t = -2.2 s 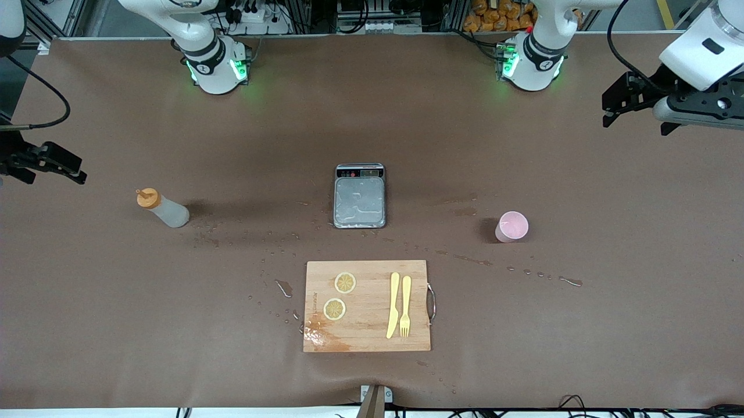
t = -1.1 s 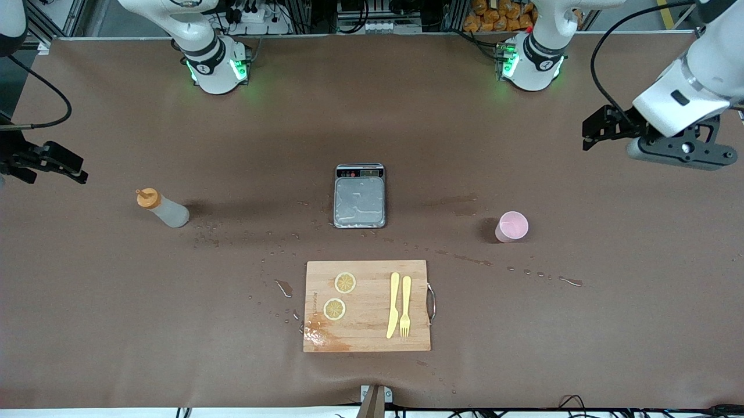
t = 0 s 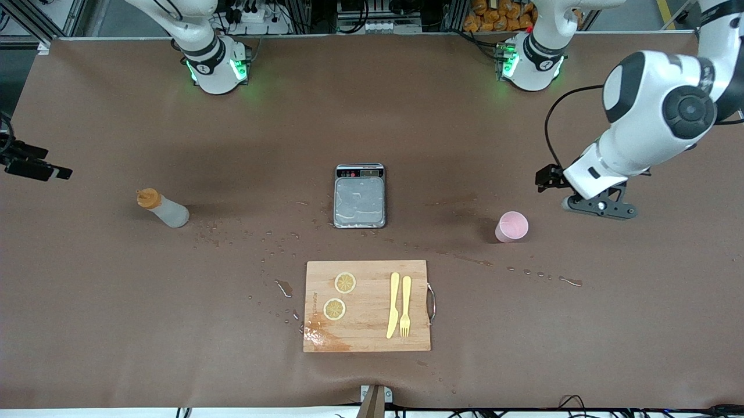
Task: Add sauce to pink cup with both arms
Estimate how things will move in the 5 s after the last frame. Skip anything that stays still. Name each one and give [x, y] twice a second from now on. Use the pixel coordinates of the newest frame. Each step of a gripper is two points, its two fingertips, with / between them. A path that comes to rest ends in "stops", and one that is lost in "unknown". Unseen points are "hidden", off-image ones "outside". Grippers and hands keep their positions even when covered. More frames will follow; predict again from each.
pink cup: [512, 226] [512, 226] [512, 226] [512, 226] [512, 226] [512, 228] [512, 236] [490, 234] [444, 221] [410, 211] [382, 203]
robot's left gripper: [541, 189]/[579, 195] [523, 207]/[557, 213] [516, 218]/[548, 223] [512, 225]/[543, 230] [511, 226]/[532, 229] [520, 228]/[521, 228] [525, 241]/[527, 241] [500, 237]/[502, 237] [457, 225]/[459, 225] [411, 210]/[412, 210] [381, 200]/[382, 199]
robot's right gripper: [47, 155]/[70, 174] [66, 152]/[70, 178] [85, 157]/[85, 187] [104, 165]/[103, 197] [128, 178]/[127, 209] [137, 187]/[134, 216] [147, 191]/[145, 220] [161, 199]/[160, 228] [164, 200]/[163, 228] [169, 205]/[168, 221] [169, 207]/[168, 220]

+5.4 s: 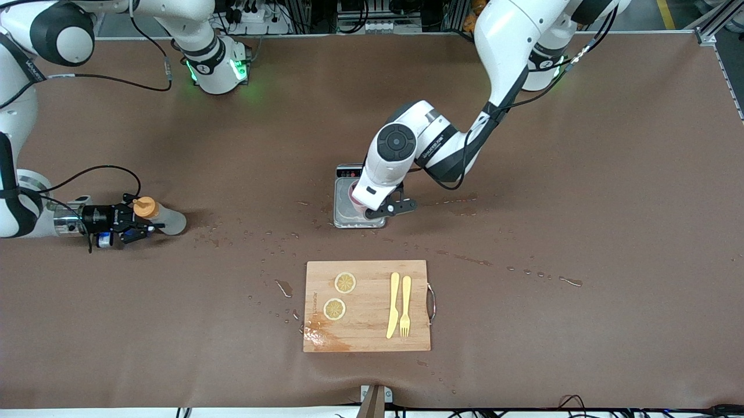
sauce bottle with orange cap: [162, 217] [158, 219] [156, 221] [163, 221] [184, 219] [222, 216] [252, 209] [282, 202] [301, 197] [308, 193] [315, 189]
robot's left gripper: [373, 195]/[374, 195] [366, 196]/[368, 195] [356, 201]/[375, 198] [363, 205]/[397, 201] [452, 228]/[491, 224] [520, 220]/[563, 218] [589, 171]/[638, 172] [618, 129]/[670, 132] [608, 126]/[658, 131] [594, 124]/[646, 130] [603, 130]/[654, 134]
robot's right gripper: [164, 210]/[163, 225] [159, 213]/[160, 227] [156, 214]/[157, 229] [162, 214]/[163, 229] [180, 212]/[181, 228] [217, 207]/[218, 224] [248, 201]/[248, 217] [271, 191]/[269, 206] [286, 186]/[283, 200] [287, 181]/[284, 195] [289, 178]/[287, 192]

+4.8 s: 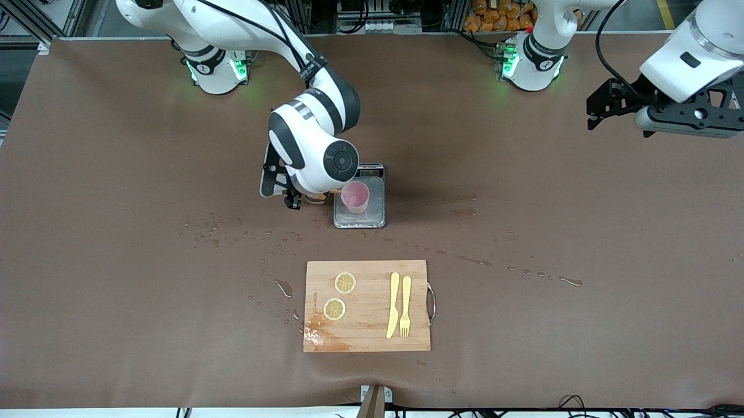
sauce bottle with orange cap: [312, 190] [316, 190] [315, 192] [296, 192] [262, 192] [228, 192] [192, 192] [161, 193] [159, 200] stops
robot's left gripper: [591, 126]/[642, 132] [607, 132]/[658, 135] [607, 132]/[657, 135] [606, 132]/[656, 136] [604, 134]/[654, 137] stops
robot's right gripper: [287, 178]/[285, 192] [289, 179]/[287, 192] [287, 179]/[285, 192] [283, 183]/[281, 196] [266, 188]/[264, 202] [223, 186]/[224, 201] [181, 182]/[183, 196] [160, 188]/[162, 201] [159, 196]/[160, 207] [165, 196]/[165, 207] [149, 192]/[149, 220]

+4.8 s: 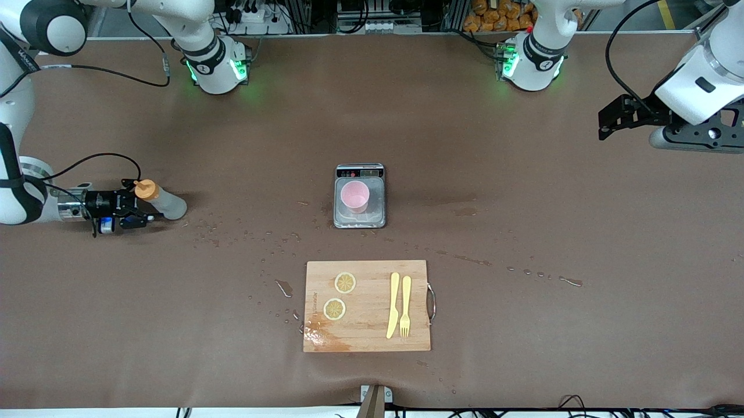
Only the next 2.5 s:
robot's right gripper: [163, 192]/[162, 214] [125, 194]/[126, 223] [99, 197]/[110, 224] [100, 193]/[121, 216] [89, 194]/[120, 213] [63, 181]/[99, 193]

